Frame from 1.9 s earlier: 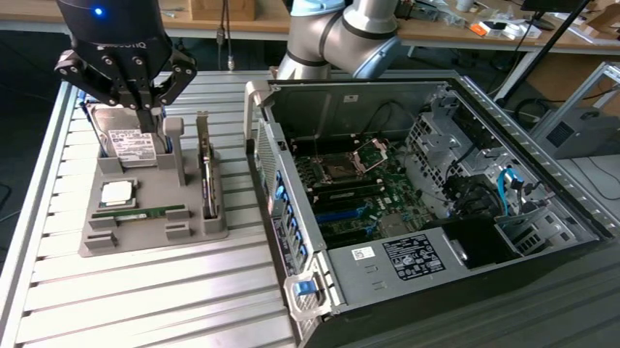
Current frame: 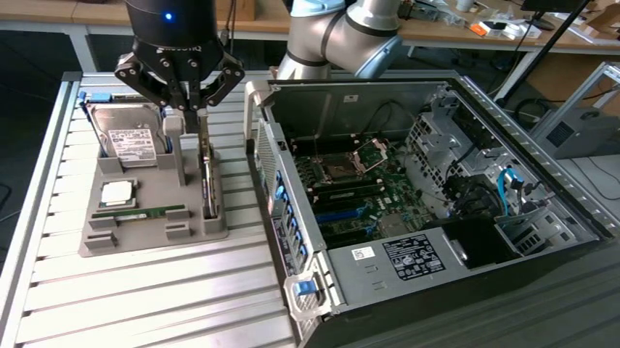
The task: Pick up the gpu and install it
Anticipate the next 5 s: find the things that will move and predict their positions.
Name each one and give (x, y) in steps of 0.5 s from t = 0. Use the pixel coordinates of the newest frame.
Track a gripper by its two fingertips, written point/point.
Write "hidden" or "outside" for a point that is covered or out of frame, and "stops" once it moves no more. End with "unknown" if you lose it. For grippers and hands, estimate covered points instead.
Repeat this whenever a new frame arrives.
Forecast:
gripper: (193, 126)/(192, 126) (193, 126)/(193, 126) (193, 126)/(193, 126) (197, 126)/(189, 127) (207, 126)/(179, 126) (207, 127)/(179, 128) (207, 132)/(180, 133) (207, 137)/(181, 138) (207, 141)/(181, 142) (208, 144)/(182, 145) (208, 146)/(182, 147)

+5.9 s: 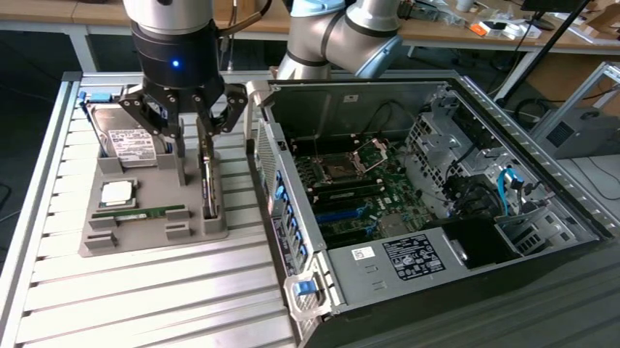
gripper: (208, 149)/(183, 151) (208, 151)/(183, 152) (208, 153)/(183, 155) (208, 156)/(183, 157) (209, 158)/(184, 160) (209, 161)/(184, 162) (209, 163)/(185, 164) (209, 165)/(185, 166) (209, 168)/(185, 169) (210, 176)/(187, 178) (210, 185)/(188, 187)

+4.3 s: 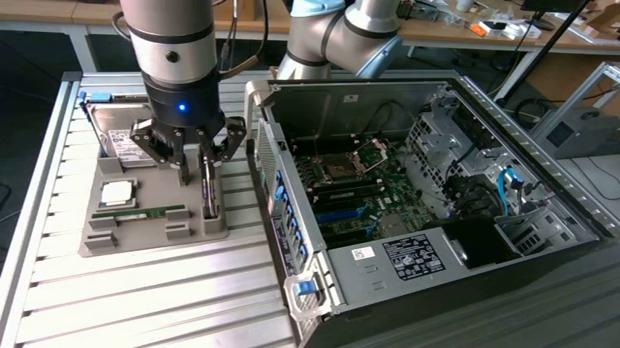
gripper: (210, 172)/(186, 174) (210, 182)/(187, 184) (210, 186)/(188, 187) (210, 188)/(188, 189) (211, 189)/(188, 191) (211, 191)/(189, 193) (211, 192)/(189, 194) (211, 189)/(189, 191) (211, 184)/(188, 186) (211, 184)/(189, 186) (219, 179)/(197, 181)

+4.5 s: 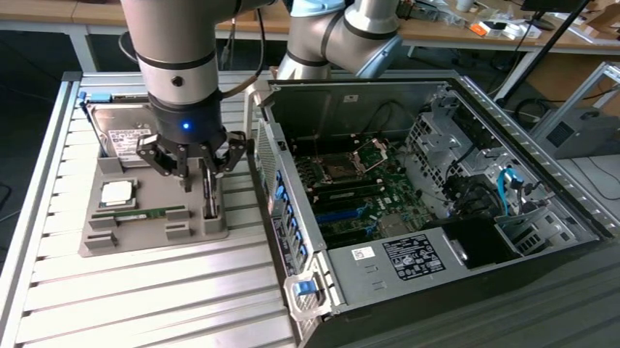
gripper: (211, 184)/(189, 186) (219, 179)/(197, 181) (222, 171)/(200, 172) (221, 164)/(200, 165) (220, 165)/(199, 166) (220, 169)/(199, 170) (220, 172)/(200, 173) stops

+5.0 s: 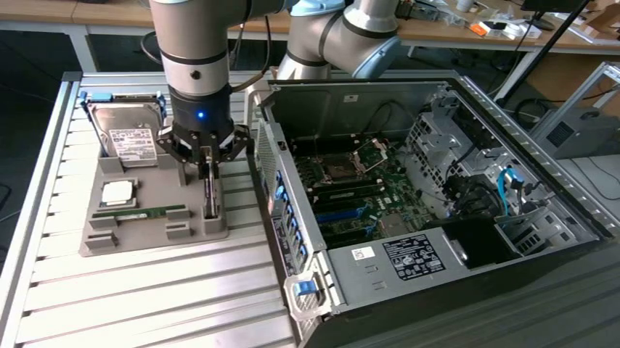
slim graphics card: (209, 174) (209, 174) (209, 173) (209, 173) (209, 172) (209, 171) (209, 168) (209, 166) (209, 164) (209, 161) (209, 159)
gripper: (215, 173)/(204, 174) (215, 173)/(204, 174) (215, 173)/(204, 174) (215, 173)/(204, 173) (215, 170)/(204, 171) (215, 168)/(204, 169) (215, 166)/(204, 166) (215, 163)/(204, 164) (215, 160)/(203, 161) (215, 157)/(203, 158) (214, 154)/(203, 154)

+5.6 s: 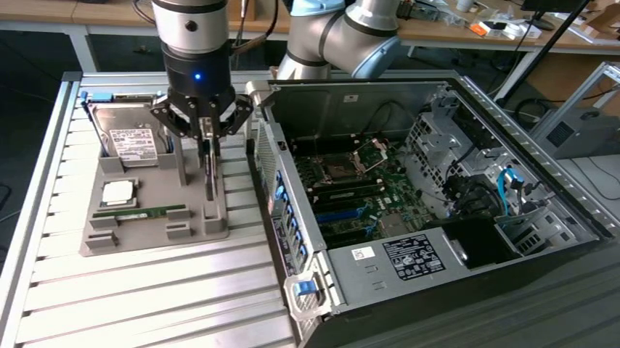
slim graphics card: (209, 155) (209, 152) (208, 148) (208, 144) (208, 140) (208, 137) (207, 133) (207, 128) (207, 124) (206, 120) (206, 117)
gripper: (214, 150)/(202, 150) (214, 145)/(202, 146) (214, 141)/(202, 142) (214, 137)/(202, 138) (213, 132)/(201, 133) (213, 128)/(201, 128) (213, 123)/(200, 123) (213, 117)/(200, 117) (213, 113)/(199, 113) (213, 110)/(199, 110) (212, 106)/(199, 106)

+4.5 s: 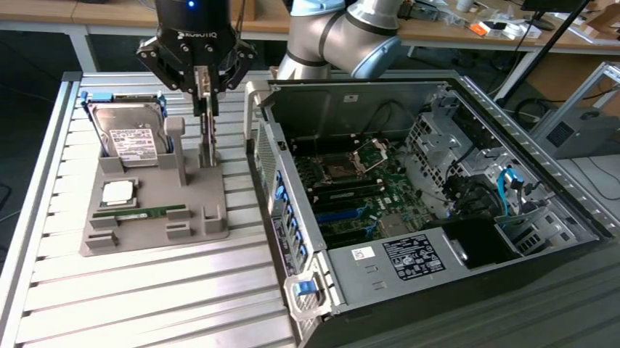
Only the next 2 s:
gripper: (213, 110)/(199, 110) (212, 106)/(199, 106) (212, 102)/(199, 102) (212, 99)/(198, 99) (212, 96)/(198, 96)

